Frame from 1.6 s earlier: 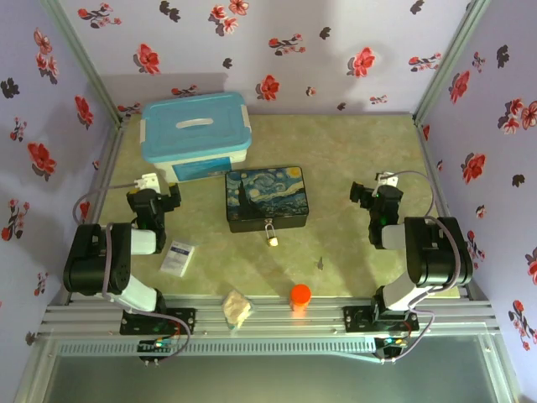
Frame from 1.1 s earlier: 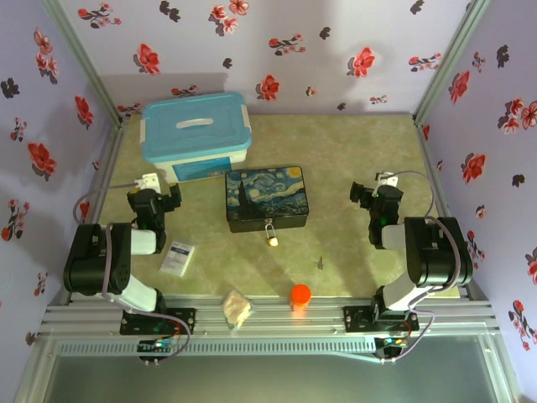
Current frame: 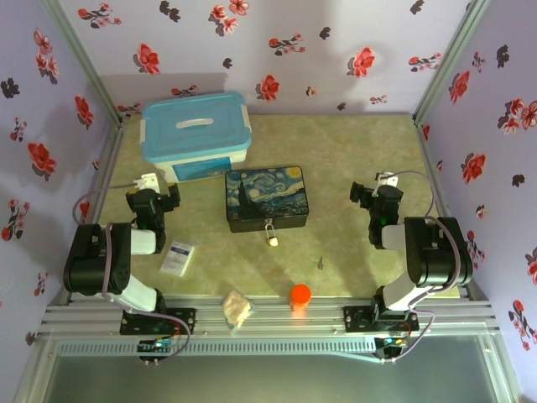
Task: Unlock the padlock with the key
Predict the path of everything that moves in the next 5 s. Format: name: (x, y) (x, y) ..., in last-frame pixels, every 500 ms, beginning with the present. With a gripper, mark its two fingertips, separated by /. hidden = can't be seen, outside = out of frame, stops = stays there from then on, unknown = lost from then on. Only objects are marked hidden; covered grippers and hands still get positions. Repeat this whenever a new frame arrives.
robot's left gripper: (140, 190)/(169, 184) (125, 180)/(154, 167) (170, 194)/(191, 182) (224, 210)/(247, 207) (234, 219)/(258, 217) (236, 219)/(260, 216) (237, 219)/(260, 216) stops
robot's right gripper: (361, 183)/(388, 189) (367, 167)/(396, 174) (353, 186)/(372, 196) (322, 244)/(339, 248) (320, 264)/(329, 265) (320, 263)/(326, 264) (319, 259)/(319, 259) (315, 256)/(327, 256) (313, 257)/(321, 256) (314, 259)/(318, 258) (312, 256)/(312, 256)

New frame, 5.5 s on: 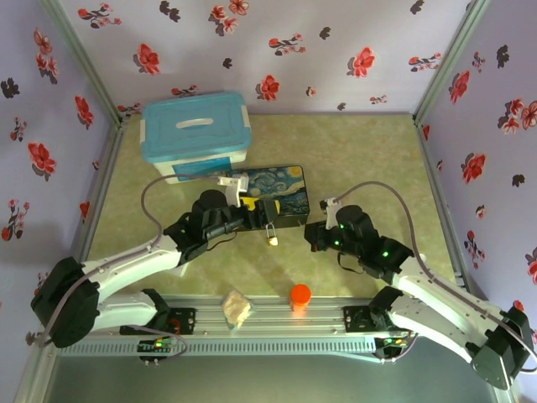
small metal key: (301, 225) (290, 218) (280, 212) (271, 202) (266, 192) (264, 189) (263, 190) (268, 194) (282, 207) (293, 218) (297, 224)
robot's left gripper: (260, 201)/(279, 203) (273, 199)/(284, 205) (276, 199)/(278, 200) (277, 199)/(277, 199) (265, 178)/(265, 178) (266, 178)/(266, 178) (266, 178)/(266, 178) (261, 178)/(267, 178) (242, 203)/(266, 201) (253, 227)/(276, 228) (259, 235)/(277, 235)
robot's right gripper: (304, 227)/(304, 227) (282, 212)/(282, 212) (278, 211)/(278, 211) (277, 210)/(285, 204) (270, 193)/(274, 191) (268, 192)/(270, 190) (266, 192)/(267, 192) (270, 194)/(270, 194) (287, 212)/(287, 212) (297, 218)/(297, 218) (299, 222)/(299, 222)

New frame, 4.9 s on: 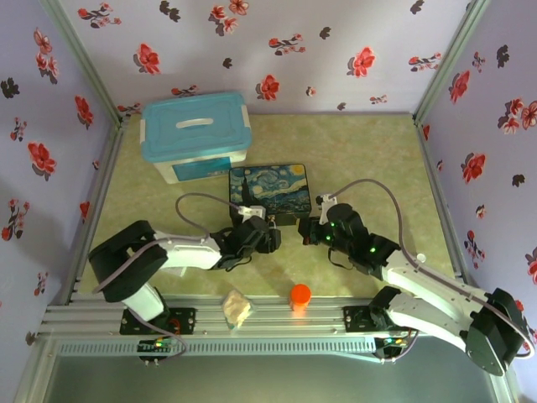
brass padlock: (274, 233) (274, 232) (275, 232) (276, 232) (278, 231) (279, 232) (278, 231) (275, 228) (276, 225) stops
small metal key: (297, 222) (296, 228) (296, 233) (296, 240) (296, 242) (296, 242) (294, 240) (285, 239) (283, 237) stops
robot's left gripper: (258, 233)/(277, 234) (267, 233)/(278, 234) (275, 235)/(282, 235) (281, 236)/(282, 236) (281, 234)/(287, 233) (278, 237)/(287, 235) (281, 236)/(283, 235) (277, 233)/(278, 232) (278, 230)/(279, 230) (279, 227)/(280, 226) (278, 226)/(278, 225)
robot's right gripper: (299, 222)/(299, 222) (301, 228)/(301, 228) (300, 232)/(300, 232) (299, 243)/(299, 243) (298, 244)/(298, 244) (299, 245)/(299, 245) (299, 243)/(299, 243) (289, 245)/(289, 245) (286, 241)/(286, 241) (286, 239)/(286, 239) (289, 237)/(289, 237)

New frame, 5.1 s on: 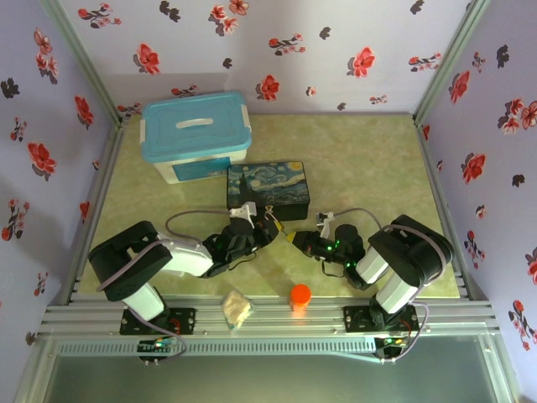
Starry Night tin box: (268, 192) (268, 191) (270, 190) (274, 190) (277, 187) (280, 189) (281, 193) (279, 195) stops
brass padlock: (276, 222) (277, 221) (279, 217) (283, 215) (286, 214) (288, 220) (288, 226) (285, 227) (282, 226) (279, 226) (274, 228)
small metal key: (285, 233) (285, 232) (289, 228) (291, 223) (293, 222) (296, 229) (295, 237) (293, 239) (291, 239) (287, 240) (281, 241)
robot's left gripper: (277, 226)/(278, 225) (279, 225)/(280, 224) (282, 222)/(283, 221) (288, 219)/(288, 218) (289, 217)/(290, 216) (292, 221)/(293, 220) (290, 232)/(291, 231) (288, 231)/(289, 230) (286, 231)/(287, 231) (282, 232)/(283, 232) (274, 238)/(275, 237)
robot's right gripper: (289, 236)/(289, 236) (289, 234)/(289, 234) (292, 230)/(292, 230) (295, 224)/(295, 224) (295, 221)/(295, 221) (297, 223)/(299, 227) (306, 230)/(314, 231) (291, 243)/(303, 237) (291, 238)/(294, 236) (287, 240)/(288, 240) (287, 242)/(297, 238)

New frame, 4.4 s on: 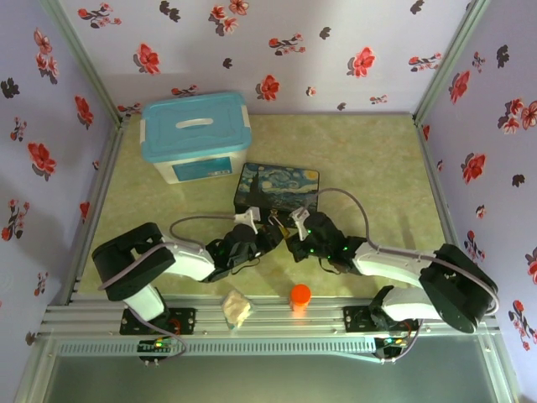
brass padlock: (280, 226) (275, 227) (269, 229) (266, 230) (265, 229) hidden hidden hidden hidden (266, 233) hidden
small metal key: (289, 239) (283, 241) (277, 243) (273, 244) hidden hidden hidden hidden hidden (274, 238) hidden
robot's left gripper: (283, 232)/(284, 231) (276, 237)/(277, 236) (268, 239)/(269, 239) (267, 235)/(270, 234) (263, 236)/(270, 236) (266, 235)/(272, 235) (256, 236)/(261, 237) (259, 240)/(268, 243) (264, 243)/(273, 246) (247, 227)/(263, 229) (258, 233)/(274, 235)
robot's right gripper: (289, 239)/(290, 239) (283, 244)/(291, 240) (304, 232)/(321, 230) (312, 226)/(329, 226) (311, 226)/(328, 226) (312, 225)/(329, 225) (312, 222)/(329, 223) (315, 226)/(332, 227) (316, 227)/(333, 228) (311, 225)/(328, 226) (309, 224)/(326, 226)

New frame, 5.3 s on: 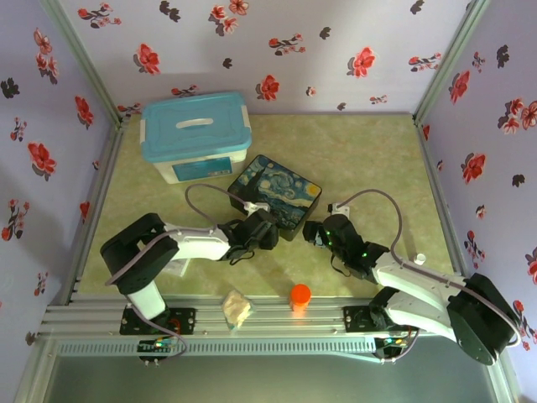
Starry Night tin box: (275, 197) (276, 195) (276, 194) (277, 194) (277, 194) (277, 194) (277, 193) (276, 191) (278, 191) (282, 191) (286, 191)
robot's left gripper: (263, 232)/(274, 233) (262, 233)/(269, 233) (258, 235)/(261, 235) (249, 236)/(253, 237) (249, 237)/(255, 239) (249, 237)/(263, 241) (214, 220)/(243, 218) (210, 228)/(238, 224) (210, 232)/(237, 227) stops
robot's right gripper: (310, 224)/(326, 226) (309, 222)/(326, 225) (309, 220)/(326, 222) (310, 217)/(327, 220) (312, 222)/(329, 225) (311, 226)/(328, 227) (280, 234)/(295, 230) (254, 229)/(269, 225) (255, 235)/(268, 231) (253, 232)/(263, 229) (264, 233)/(267, 232)

